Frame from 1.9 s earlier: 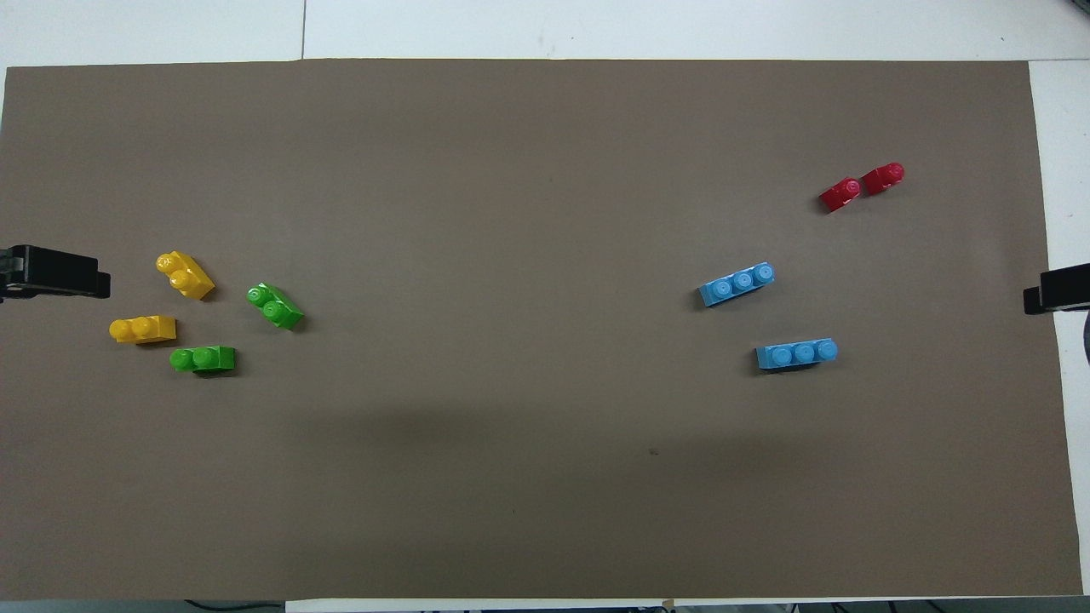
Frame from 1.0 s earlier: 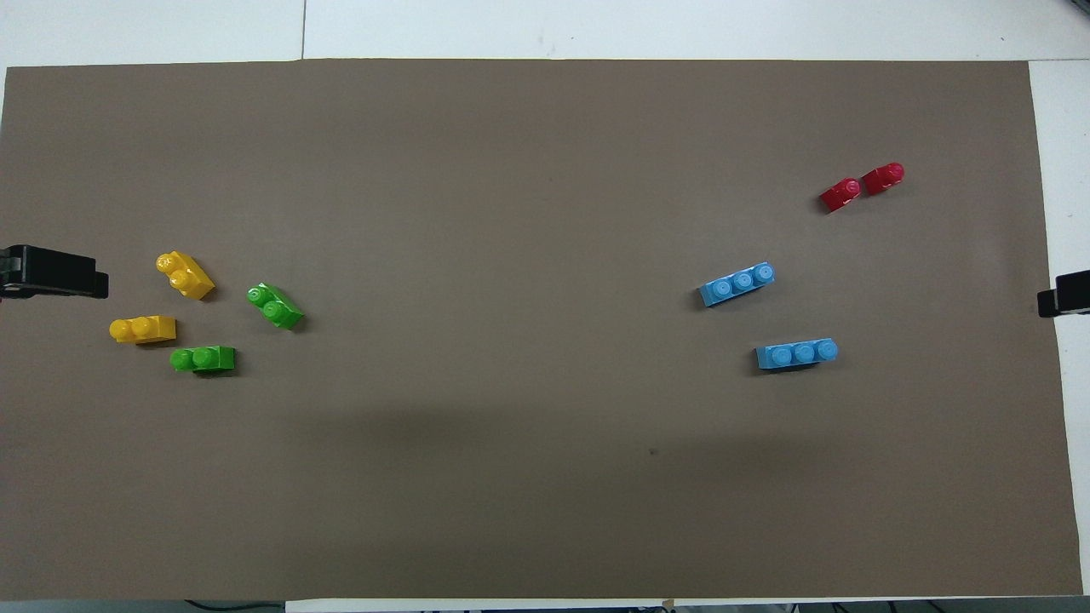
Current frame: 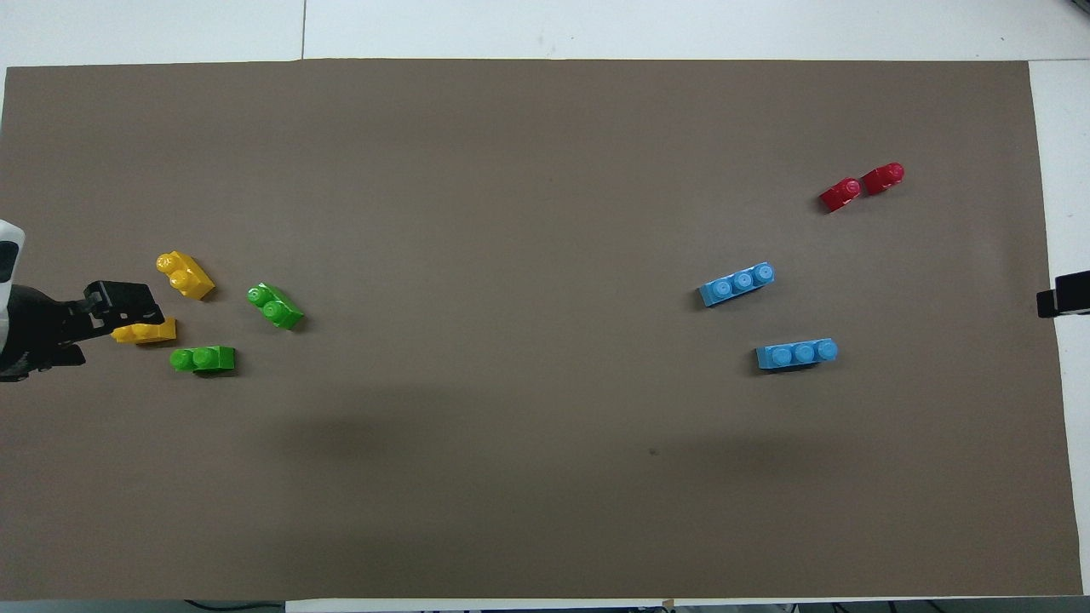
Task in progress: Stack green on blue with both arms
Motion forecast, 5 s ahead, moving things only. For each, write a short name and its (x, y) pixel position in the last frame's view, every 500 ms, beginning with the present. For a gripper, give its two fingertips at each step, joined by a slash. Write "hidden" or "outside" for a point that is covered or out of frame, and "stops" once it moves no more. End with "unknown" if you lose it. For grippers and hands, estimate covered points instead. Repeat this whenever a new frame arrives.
green toy brick: (274, 306) (274, 306) (274, 306) (274, 306) (274, 306) (274, 306) (274, 305) (269, 291) (273, 274) (286, 277) (306, 289)
robot's left gripper: (153, 314)/(80, 353) (218, 291)/(173, 346) (254, 284)/(214, 335) (261, 271)/(226, 322) (270, 274)/(235, 324) (275, 275)/(246, 321) (268, 282)/(256, 300) (264, 271)/(252, 290) (262, 248)/(249, 271) (273, 255)/(265, 284) (291, 272)/(286, 301)
robot's right gripper: outside/(1049, 304) outside/(1014, 283) (994, 331)/(948, 253) (885, 294)/(859, 221) (814, 286)/(777, 229) (785, 279)/(754, 224) (777, 287)/(747, 233) (777, 307)/(748, 254) (777, 305)/(753, 258) (771, 298)/(754, 265) (761, 293)/(751, 273)

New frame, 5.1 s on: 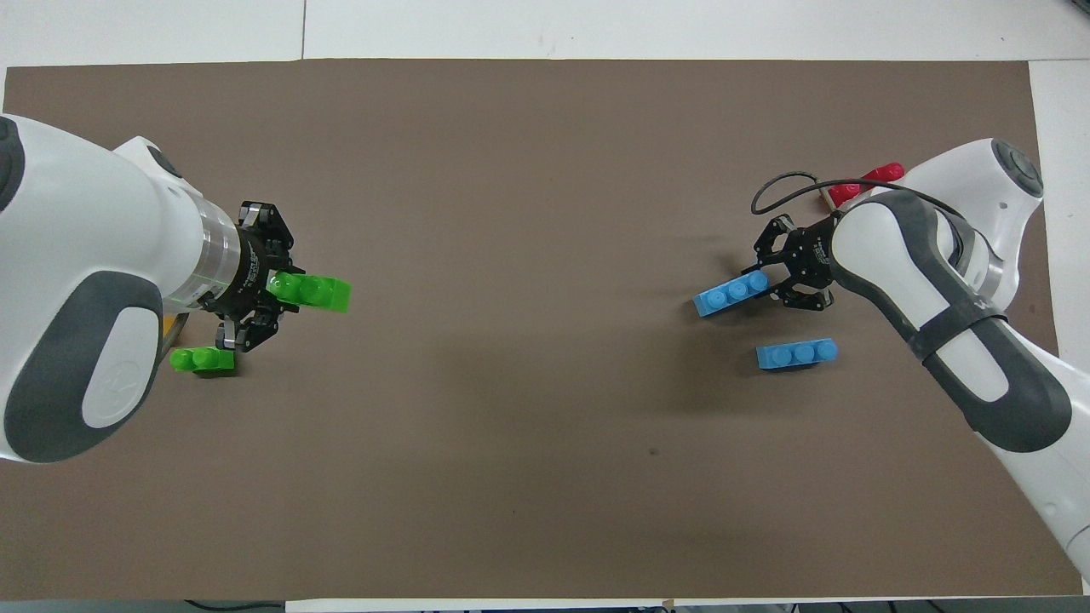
green toy brick: (310, 291) (312, 291) (312, 291) (334, 298) (398, 316) (447, 324) (479, 325) (499, 324) hidden hidden hidden
blue toy brick: (731, 293) (618, 281) (490, 301) (501, 314) (514, 322) stops
robot's left gripper: (292, 273)/(288, 302) (293, 273)/(289, 303) (293, 273)/(289, 303) (302, 276)/(297, 305) (381, 302)/(380, 330) (427, 312)/(429, 338) (463, 316)/(467, 339) (480, 319)/(485, 342) (486, 312)/(491, 334) (488, 310)/(490, 332) (485, 298)/(488, 340)
robot's right gripper: (756, 292)/(745, 272) (646, 286)/(638, 261) (520, 315)/(518, 290) (533, 324)/(530, 301) (545, 332)/(540, 311) stops

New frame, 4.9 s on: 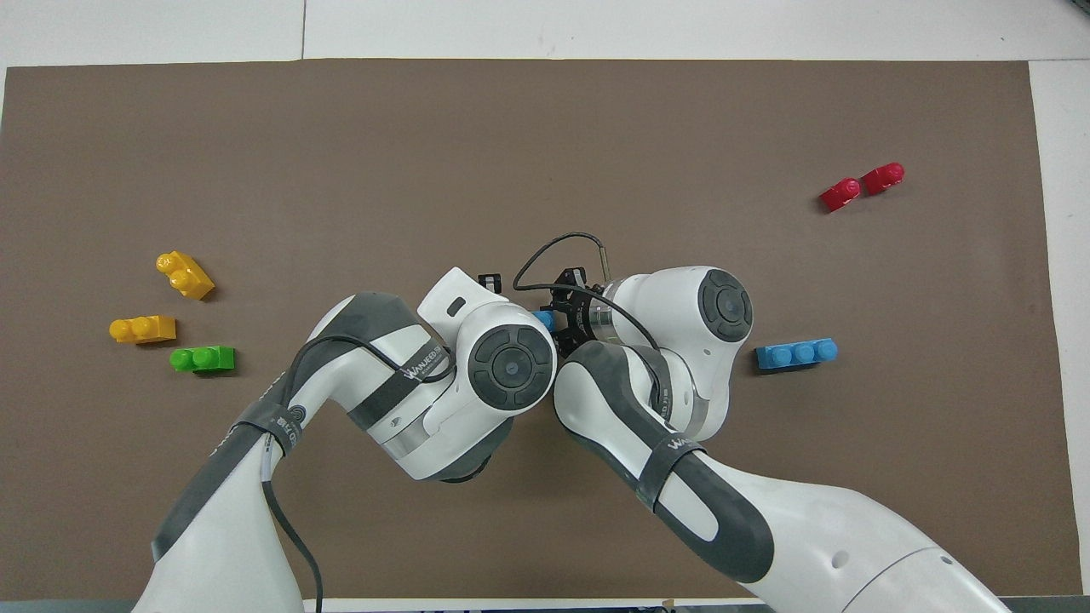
robot's left gripper: (486, 304)/(489, 336) (473, 277)/(474, 341) (389, 228)/(379, 296) (293, 212)/(262, 276) (159, 239)/(93, 288) (105, 240)/(20, 278) (103, 270)/(8, 287) (126, 271)/(30, 287) (123, 272)/(26, 290) (117, 270)/(20, 288) (115, 267)/(19, 285)
robot's right gripper: (549, 331)/(546, 310) (549, 331)/(546, 310) (549, 331)/(546, 310) (550, 332)/(546, 309) (553, 336)/(549, 300) (561, 347)/(554, 295) (565, 350)/(556, 293) (567, 350)/(558, 293) (594, 347)/(580, 291) (599, 347)/(583, 292) (667, 329)/(642, 274)

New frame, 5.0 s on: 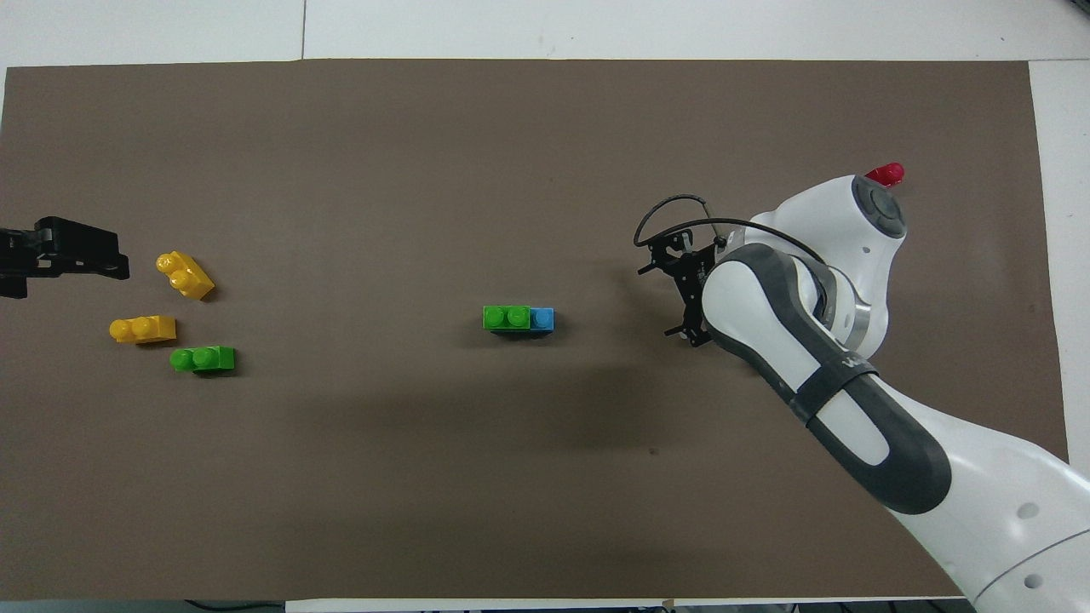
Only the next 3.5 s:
robot's right gripper: (673, 327)/(648, 271) (760, 298)/(711, 247) (900, 289)/(821, 255) (1050, 311)/(947, 298) (1083, 317)/(980, 301) outside/(1011, 284) outside/(1033, 278) outside/(1030, 259)

